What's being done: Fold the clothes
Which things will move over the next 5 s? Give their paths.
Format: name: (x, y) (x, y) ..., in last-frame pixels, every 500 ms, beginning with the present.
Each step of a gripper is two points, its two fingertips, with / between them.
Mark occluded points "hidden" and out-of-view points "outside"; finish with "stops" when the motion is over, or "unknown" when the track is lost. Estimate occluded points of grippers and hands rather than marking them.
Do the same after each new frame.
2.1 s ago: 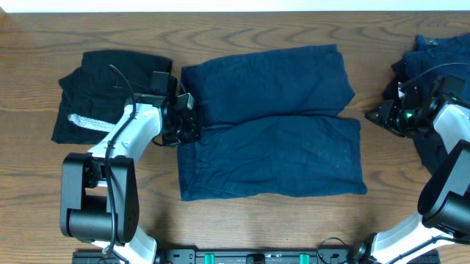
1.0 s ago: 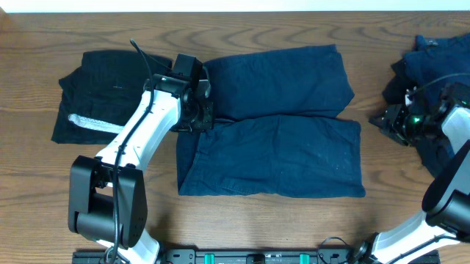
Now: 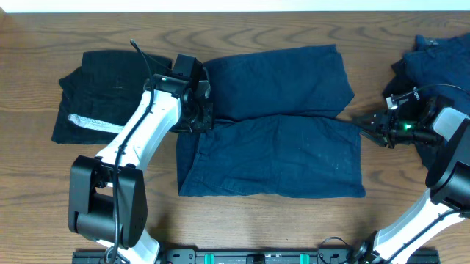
navy blue shorts: (269, 124) (269, 124) (272, 124) (278, 124) (281, 124) (281, 124) (273, 129) (259, 136) (249, 143) (247, 145) (245, 147)
robot's left gripper: (203, 127)/(204, 127) (203, 127)/(204, 127) (200, 131)/(201, 131) (191, 137)/(192, 137) (195, 142)/(213, 141) (202, 154)/(223, 150) (211, 163)/(211, 163) (192, 161)/(193, 161) (167, 172)/(183, 168) (157, 147)/(180, 141) (186, 117)/(191, 116)
robot's right gripper: (354, 121)/(358, 129) (339, 122)/(345, 128) (347, 119)/(347, 119) (361, 119)/(361, 119) (359, 118)/(363, 120) (358, 117)/(362, 120) (358, 117)/(362, 119) (362, 117)/(362, 117) (355, 95)/(355, 95) (325, 94)/(325, 94) (310, 106)/(310, 106)

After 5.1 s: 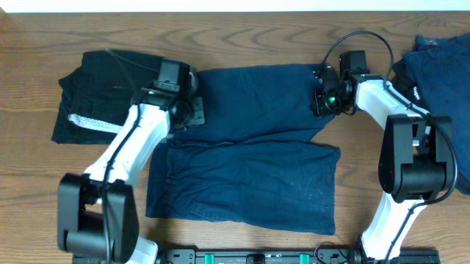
navy blue shorts: (245, 147) (271, 144) (278, 143) (279, 143) (279, 143) (267, 143) (255, 143) stops
robot's left gripper: (192, 117)/(197, 116) (197, 113)/(202, 113) (207, 113)/(218, 112) (207, 129)/(223, 127) (220, 128)/(223, 127) (197, 123)/(198, 123) (188, 129)/(188, 128) stops
robot's right gripper: (313, 108)/(313, 108) (353, 98)/(353, 98) (349, 94)/(353, 94) (345, 96)/(351, 96) (344, 96)/(350, 96) (345, 96)/(349, 96) (346, 90)/(358, 94) (361, 100)/(372, 108) (350, 100)/(359, 107) (332, 100)/(337, 105) (335, 95)/(335, 95)

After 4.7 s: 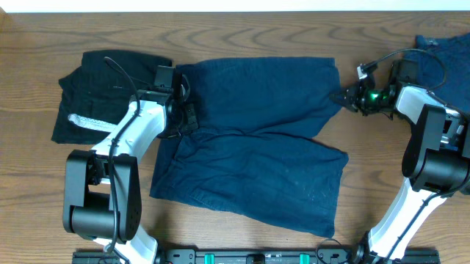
navy blue shorts: (253, 143) (253, 143) (253, 143) (253, 143) (253, 143) (254, 142) (259, 140) (263, 138) stops
robot's left gripper: (187, 129)/(188, 128) (187, 129)/(188, 128) (186, 129)/(189, 128) (178, 93)/(184, 92) (178, 96)/(182, 96) stops
robot's right gripper: (331, 95)/(331, 96) (340, 102)/(340, 105) (350, 113)/(353, 120) (340, 99)/(340, 99) (324, 107)/(324, 107) (328, 99)/(328, 99) (343, 85)/(344, 86) (342, 97)/(342, 97) (336, 112)/(336, 112) (340, 116)/(343, 118) (338, 132)/(338, 132)

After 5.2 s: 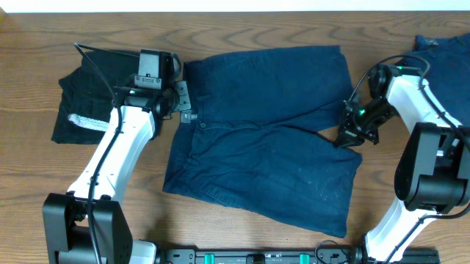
navy blue shorts: (265, 138) (265, 138) (275, 125) (282, 119) stops
robot's left gripper: (176, 96)/(179, 96) (175, 97)/(179, 97) (175, 97)/(179, 97) (175, 98)/(179, 97) (174, 99)/(178, 99) (168, 104)/(173, 103) (172, 108)/(181, 106) (173, 110)/(184, 107) (170, 109)/(182, 106) (169, 109)/(182, 106) (171, 123)/(185, 118)
robot's right gripper: (335, 146)/(335, 146) (336, 158)/(336, 158) (349, 132)/(349, 132) (355, 114)/(355, 114) (360, 107)/(361, 107) (384, 109)/(392, 112) (368, 153)/(380, 161) (365, 171)/(385, 190) (376, 177)/(391, 194) (371, 180)/(384, 197) (377, 188)/(377, 188)

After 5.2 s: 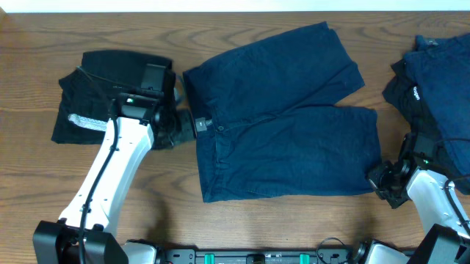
robot's left gripper: (174, 140)/(191, 135) (181, 180)/(204, 178) (194, 194)/(219, 193) (195, 195)/(221, 193) (192, 199)/(217, 195) (199, 198)/(210, 196) (194, 199)/(200, 198) (183, 202)/(190, 201) (193, 191)/(218, 190) (205, 199)/(211, 198) (200, 195)/(201, 195)

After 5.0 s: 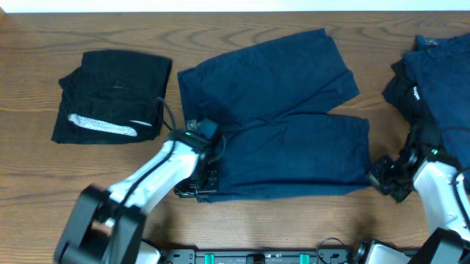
navy blue shorts: (276, 120) (275, 103) (278, 86) (274, 83) (269, 81) (263, 77) (262, 77) (262, 77) (266, 97) (270, 113) (271, 120)
robot's left gripper: (200, 195)/(201, 195) (194, 169)/(195, 169) (195, 120)/(196, 120) (189, 88)/(190, 88) (188, 80)/(189, 80) (174, 85)/(183, 81) (163, 71)/(183, 65) (188, 93)/(189, 93) (193, 117)/(194, 117) (195, 150)/(196, 150) (199, 119)/(199, 119)
robot's right gripper: (374, 182)/(374, 182) (377, 134)/(377, 134) (378, 77)/(378, 77) (358, 48)/(358, 48) (332, 50)/(332, 50) (329, 50)/(334, 51) (312, 60)/(340, 64) (310, 85)/(310, 85) (316, 107)/(316, 107) (329, 143)/(329, 143) (336, 107)/(336, 107)

